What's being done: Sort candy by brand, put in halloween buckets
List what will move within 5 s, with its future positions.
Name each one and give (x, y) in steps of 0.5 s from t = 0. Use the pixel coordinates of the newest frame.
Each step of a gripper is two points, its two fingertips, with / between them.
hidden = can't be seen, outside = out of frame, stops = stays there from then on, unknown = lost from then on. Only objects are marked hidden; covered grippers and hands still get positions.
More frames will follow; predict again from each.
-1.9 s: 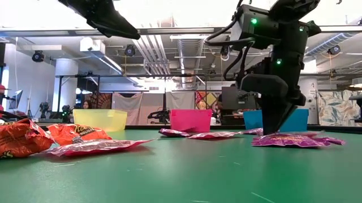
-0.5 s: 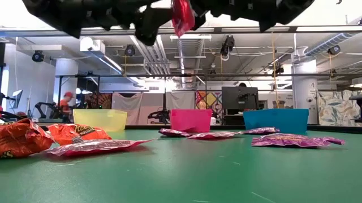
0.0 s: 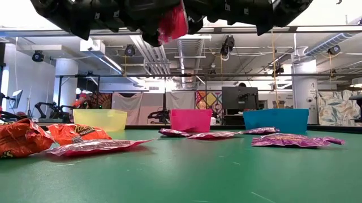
red candy bag: (173, 21) (161, 34) (136, 64) (110, 94) (100, 107) (102, 125) stops
purple candy bag: (296, 140) (296, 140) (296, 140) (296, 140) (296, 140) (296, 140) (296, 140) (296, 140) (293, 139) (284, 137) (257, 116)
robot's left gripper: (180, 5)/(177, 1) (170, 32)/(170, 31) (121, 74)/(121, 74) (104, 102)/(104, 102) (103, 110)/(104, 110) (103, 104)/(108, 105) (123, 66)/(127, 64) (137, 25)/(137, 19) (142, 32)/(142, 26) (144, 36)/(145, 31) (144, 36)/(145, 31)
robot's right gripper: outside (170, 8)/(169, 16) (176, 35)/(178, 43) (175, 41)/(178, 50) (176, 44)/(179, 53) (186, 57)/(190, 66) (259, 88)/(261, 94) (281, 113)/(279, 119) (283, 147)/(281, 147) (276, 143)/(276, 143) (257, 106)/(257, 106)

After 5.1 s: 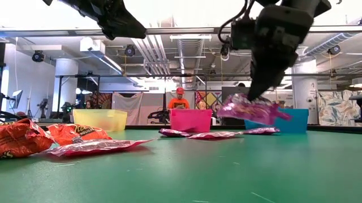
purple candy bag: (251, 111) (190, 78) (194, 84) (189, 101) hidden hidden hidden hidden hidden hidden hidden
robot's left gripper: (144, 36)/(145, 31) (144, 36)/(145, 31) (144, 36)/(145, 31) (144, 36)/(145, 31) (139, 45)/(139, 40) (119, 49)/(117, 38) (121, 47)/(120, 38) (123, 46)/(122, 38) (124, 46)/(123, 38) (124, 46)/(124, 39) (127, 43)/(126, 35)
robot's right gripper: (249, 99)/(249, 99) (196, 71)/(196, 71) (200, 75)/(200, 75) (194, 92)/(195, 92) (196, 94)/(200, 95) (233, 71)/(236, 74) (355, 83)/(357, 85) outside outside outside (331, 95)/(331, 95)

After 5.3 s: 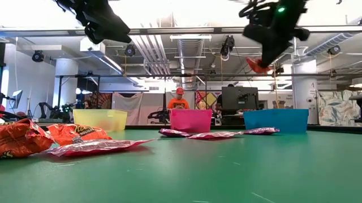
robot's left gripper: (129, 40)/(128, 32) (129, 40)/(128, 32) (129, 41)/(128, 33) (81, 73)/(82, 64) (25, 103)/(30, 103) (20, 121)/(21, 125) (24, 124)/(24, 124) (83, 98)/(83, 98) (79, 95)/(78, 94) (76, 106)/(76, 108) (70, 118)/(70, 124)
robot's right gripper: (264, 66)/(264, 66) (274, 78)/(275, 77) (266, 77)/(273, 74) (245, 73)/(252, 71) (238, 75)/(247, 74) (240, 84)/(248, 83) (237, 83)/(246, 82) (223, 82)/(230, 82) (215, 85)/(221, 87) (213, 83)/(220, 85) (212, 82)/(218, 85)

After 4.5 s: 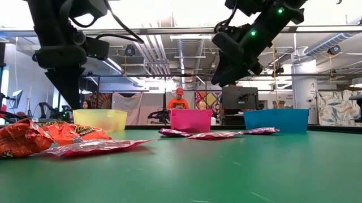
orange Reese's bag: (54, 130) (54, 130) (54, 131) (103, 90) (123, 60) (143, 30) (155, 23) (164, 23) (167, 24) (168, 25) hidden
robot's left gripper: (76, 106)/(76, 108) (70, 118)/(70, 124) (65, 131)/(64, 133) (114, 87)/(114, 87) outside (154, 6)/(154, 6) (160, 13)/(160, 13) (169, 5)/(169, 5) (170, 1)/(170, 1) (162, 37)/(159, 29) (151, 46)/(150, 39)
robot's right gripper: (213, 83)/(220, 85) (212, 82)/(218, 85) (212, 82)/(218, 85) (210, 82)/(216, 84) (175, 33)/(179, 39) (177, 22)/(179, 28) (173, 2)/(172, 11) (175, 3)/(173, 11) (174, 8)/(174, 8) (190, 42)/(190, 42) (254, 79)/(254, 79)

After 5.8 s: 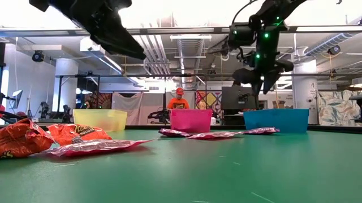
purple candy bag: (175, 133) (175, 133) (175, 133) (173, 132) (171, 102) hidden hidden hidden hidden hidden hidden
orange Reese's nougat bag: (78, 135) (78, 135) (78, 135) (78, 135) (78, 135) (78, 135) (78, 135) (78, 135) (78, 135) (83, 135) (90, 135)
robot's left gripper: (144, 57)/(142, 51) (129, 64)/(129, 64) (128, 68)/(130, 68) (127, 71)/(129, 71) (129, 70)/(131, 70) (127, 67)/(127, 65) (122, 69)/(122, 65) (85, 73)/(76, 58) (54, 99)/(45, 85) (82, 125)/(79, 116) (90, 145)/(92, 144)
robot's right gripper: (257, 95)/(264, 93) (207, 85)/(209, 86) (173, 125)/(176, 124) (168, 142)/(171, 139) (170, 120)/(170, 120) (178, 68)/(178, 68) (186, 94)/(189, 95) (181, 71)/(186, 76) (201, 70)/(202, 74) (230, 76)/(228, 80) (224, 74)/(223, 77)

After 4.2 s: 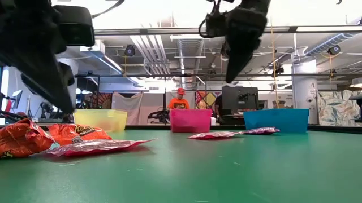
orange Reese's nougat bag: (78, 135) (86, 135) (91, 135) (93, 132) (97, 115) (107, 74) (128, 48) (137, 42) (140, 41) (192, 60) (248, 86)
robot's left gripper: (69, 109)/(63, 97) (89, 130)/(88, 123) (91, 145)/(93, 144) (93, 142)/(92, 143) (98, 120)/(97, 120) (106, 77)/(106, 76) (123, 54)/(123, 54) (140, 45)/(140, 45) (142, 44)/(142, 44) (143, 48)/(142, 48) (144, 45)/(144, 44)
robot's right gripper: (228, 79)/(228, 82) (230, 76)/(228, 80) (214, 69)/(213, 73) (209, 67)/(208, 72) (220, 86)/(220, 90) (207, 90)/(207, 93) (163, 42)/(165, 51) (156, 39)/(159, 48) (157, 41)/(157, 43) (176, 52)/(176, 52) (260, 86)/(260, 86)

